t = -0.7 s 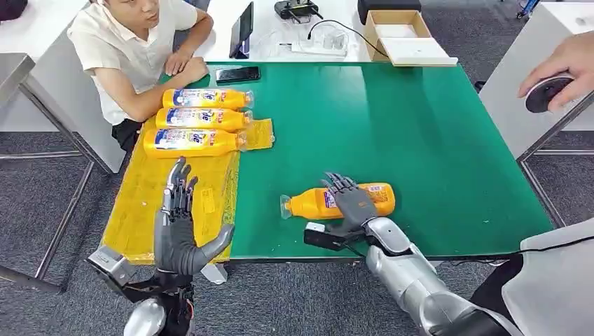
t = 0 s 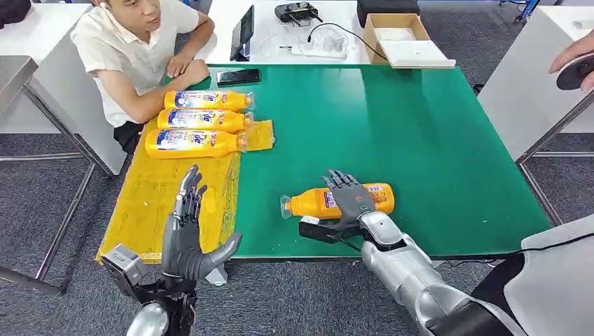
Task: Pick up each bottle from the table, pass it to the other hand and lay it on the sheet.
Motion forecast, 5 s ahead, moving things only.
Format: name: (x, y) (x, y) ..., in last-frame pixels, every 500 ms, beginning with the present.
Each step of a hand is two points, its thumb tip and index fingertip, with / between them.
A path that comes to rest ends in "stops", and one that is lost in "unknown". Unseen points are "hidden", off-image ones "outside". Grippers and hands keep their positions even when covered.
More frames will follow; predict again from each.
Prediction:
orange detergent bottle: (340, 201) (340, 201) (340, 201) (337, 201) (331, 201) (310, 204) (294, 195) (254, 211) (225, 231) (217, 234) (213, 232)
left robot hand: (239, 235)/(195, 166) (239, 240)/(196, 171) (240, 246)/(197, 176) (239, 246)/(196, 177) (236, 242)/(194, 176) (231, 241)/(186, 181) (246, 253)/(207, 187) (263, 261)/(221, 195) (258, 255)/(225, 187) (252, 247)/(224, 192) (246, 240)/(221, 202)
right robot hand: (325, 226)/(324, 177) (332, 224)/(334, 176) (340, 223)/(343, 175) (346, 222)/(351, 179) (352, 221)/(356, 185) (331, 231)/(336, 191) (311, 225)/(320, 178) (278, 240)/(282, 189) (253, 261)/(251, 207) (242, 267)/(240, 211) (234, 270)/(233, 212)
standing person's hand: (583, 89)/(550, 71) (573, 85)/(547, 67) (563, 81)/(544, 63) outside outside outside outside outside outside outside outside

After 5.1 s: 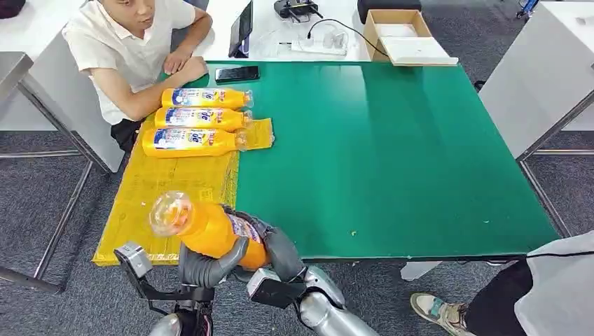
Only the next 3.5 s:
orange detergent bottle: (213, 232) (209, 225) (179, 206) (167, 197) (170, 199) (173, 200) (176, 199) (178, 199)
left robot hand: (245, 239)/(221, 204) (241, 232)/(219, 199) (198, 226)/(175, 185) (192, 210)/(184, 175) (192, 211)/(182, 177) (201, 210)/(186, 174) (217, 206)/(193, 166) (232, 203)/(200, 158)
right robot hand: (232, 270)/(232, 213) (234, 286)/(247, 217) (288, 275)/(294, 208) (330, 265)/(350, 188) (318, 268)/(331, 201) (313, 266)/(323, 208) (311, 260)/(320, 211) (309, 254)/(318, 214)
standing person's hand: outside outside outside (506, 123)/(473, 133) (526, 119)/(482, 133) outside outside outside

